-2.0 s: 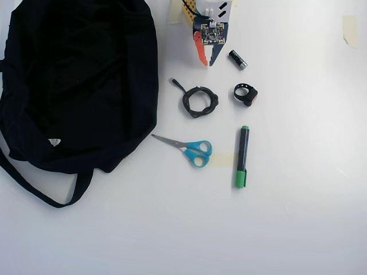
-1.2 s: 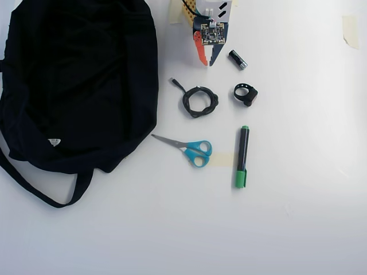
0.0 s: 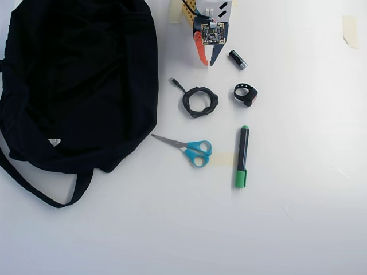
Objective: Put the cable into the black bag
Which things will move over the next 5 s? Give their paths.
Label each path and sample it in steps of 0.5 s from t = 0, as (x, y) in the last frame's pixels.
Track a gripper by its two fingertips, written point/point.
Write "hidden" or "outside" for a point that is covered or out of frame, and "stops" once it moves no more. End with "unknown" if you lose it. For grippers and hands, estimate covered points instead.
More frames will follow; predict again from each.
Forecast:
gripper: (213, 65)/(213, 65) (217, 87)/(217, 87) (231, 131)/(231, 131) (243, 177)/(243, 177) (243, 180)/(243, 180) (236, 178)/(235, 178) (236, 133)/(236, 133) (244, 81)/(243, 81) (241, 79)/(241, 79) (239, 77)/(239, 77) (223, 87)/(222, 87)

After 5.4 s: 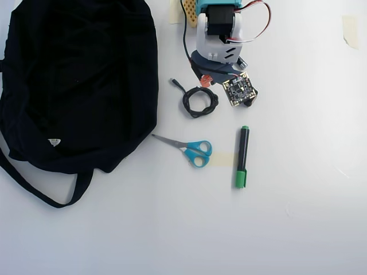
coiled black cable: (198, 100) (198, 100) (198, 100) (198, 100) (198, 100) (198, 99) (198, 97) (198, 95) (199, 88) (200, 85) (201, 89)
gripper: (215, 94)/(215, 94) (214, 97)/(208, 104) (223, 98)/(217, 106) (225, 95)/(215, 108) (223, 90)/(214, 103) (223, 91)/(214, 104) (221, 90)/(213, 102) (221, 90)/(214, 99) (220, 91)/(218, 93) (220, 91)/(219, 92) (222, 96)/(222, 97)

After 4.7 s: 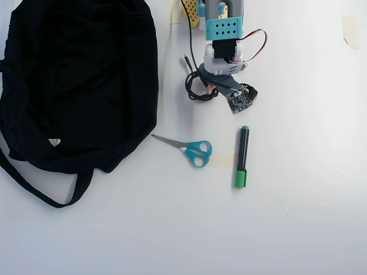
coiled black cable: (200, 85) (202, 91) (205, 88) (195, 81) (175, 70) (143, 54) (90, 37) (77, 50) (69, 58) stops
gripper: (221, 91)/(220, 92) (223, 99)/(223, 100) (227, 99)/(226, 99) (218, 97)/(217, 98) (203, 93)/(203, 93) (150, 83)/(150, 83) (93, 71)/(92, 70) (68, 63)/(62, 59) (112, 61)/(112, 61) (198, 44)/(198, 44) (220, 52)/(220, 52)

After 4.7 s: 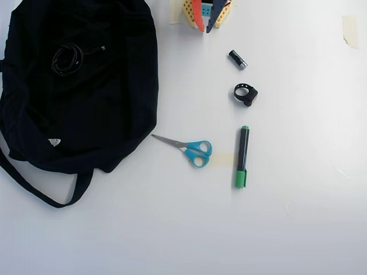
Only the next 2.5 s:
gripper: (207, 42)/(207, 42) (220, 57)/(220, 57) (216, 63)/(215, 63) stops

